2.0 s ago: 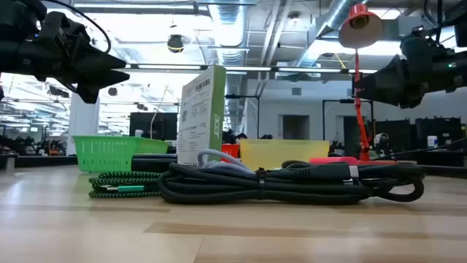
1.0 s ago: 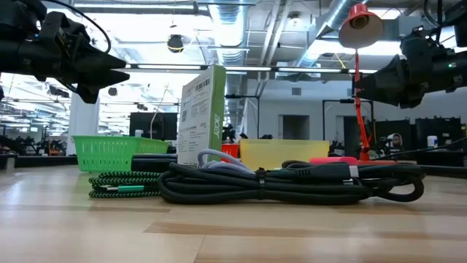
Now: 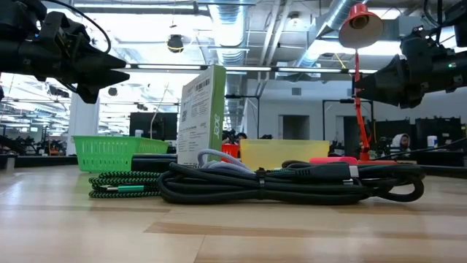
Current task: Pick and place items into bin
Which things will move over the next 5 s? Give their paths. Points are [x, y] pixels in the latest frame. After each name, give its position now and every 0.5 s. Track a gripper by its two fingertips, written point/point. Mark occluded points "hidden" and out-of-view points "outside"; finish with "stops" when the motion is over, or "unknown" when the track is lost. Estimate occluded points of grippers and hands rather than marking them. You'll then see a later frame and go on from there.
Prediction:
robot's left gripper: [128, 76]/[124, 66] [128, 76]/[124, 66] [128, 76]/[124, 66] [128, 76]/[124, 66] [128, 76]/[124, 66] [128, 76]/[124, 66] [128, 76]/[125, 67] [128, 75]/[125, 66] [127, 32]/[120, 20] [164, 20]/[158, 10] [195, 25]/[186, 19]

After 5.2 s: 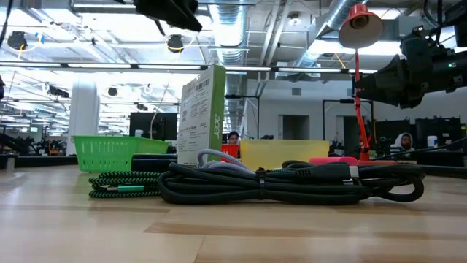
white and green Acer box: [201, 126] [201, 126] [201, 126] [201, 126] [201, 125] [201, 125] [201, 125] [202, 125] [202, 125] [208, 130] [240, 162]
robot's left gripper: [200, 29]/[190, 25] [204, 37]/[190, 33] [205, 55]/[189, 52] [209, 55]/[190, 54] [208, 51]/[189, 50] [215, 80]/[195, 80] [213, 84]/[193, 84] [213, 84]/[193, 84] [214, 85]/[195, 85] [217, 68]/[198, 67] [218, 78]/[198, 77]

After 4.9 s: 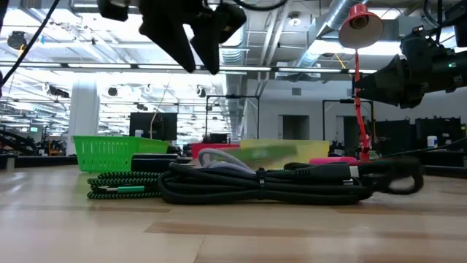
robot's left gripper: [216, 74]/[197, 73] [225, 79]/[208, 77] [218, 104]/[203, 102] [229, 103]/[215, 103] [231, 103]/[217, 102] [222, 138]/[204, 138] [211, 145]/[191, 144] [195, 147]/[171, 148] [185, 150]/[161, 152] [189, 146]/[162, 150] [194, 145]/[168, 150]

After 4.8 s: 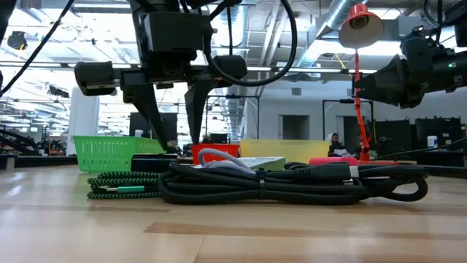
white and green Acer box: [235, 167] [235, 167] [235, 167] [235, 167] [235, 167] [236, 167] [241, 167] [240, 167] [238, 167] [220, 169] [218, 161]
robot's left gripper: [194, 145]/[168, 150] [193, 145]/[165, 150] [191, 155]/[164, 161] [193, 155]/[166, 161] [189, 168]/[162, 175] [193, 169]/[168, 174] [194, 179]/[173, 184] [179, 184]/[178, 184] [174, 183]/[174, 183] [166, 169]/[166, 169] [172, 150]/[172, 150]

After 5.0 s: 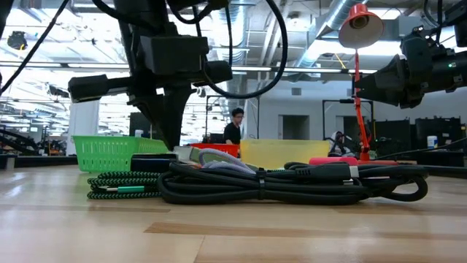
white and green Acer box: [218, 161] [215, 155] hidden hidden hidden hidden hidden hidden [223, 171] hidden hidden
robot's left gripper: [172, 150]/[172, 150] [175, 134]/[175, 134] [176, 99]/[176, 99] [178, 109]/[178, 109] [183, 128]/[167, 132] [178, 144]/[157, 151] [178, 165]/[157, 174] [171, 186]/[151, 194] [165, 191]/[165, 191] [152, 170]/[152, 170] [159, 133]/[159, 133]

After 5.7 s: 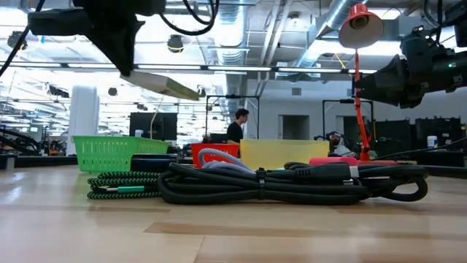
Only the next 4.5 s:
white and green Acer box: [160, 85] [128, 97] [123, 119] [125, 121] [125, 121] hidden hidden hidden hidden hidden
robot's left gripper: [125, 76]/[125, 76] [94, 88]/[94, 88] [91, 109]/[91, 109] [94, 112]/[94, 112] [97, 111]/[95, 112] [103, 110]/[99, 113] [115, 114]/[111, 117] [159, 90]/[156, 90] [195, 34]/[191, 31] outside

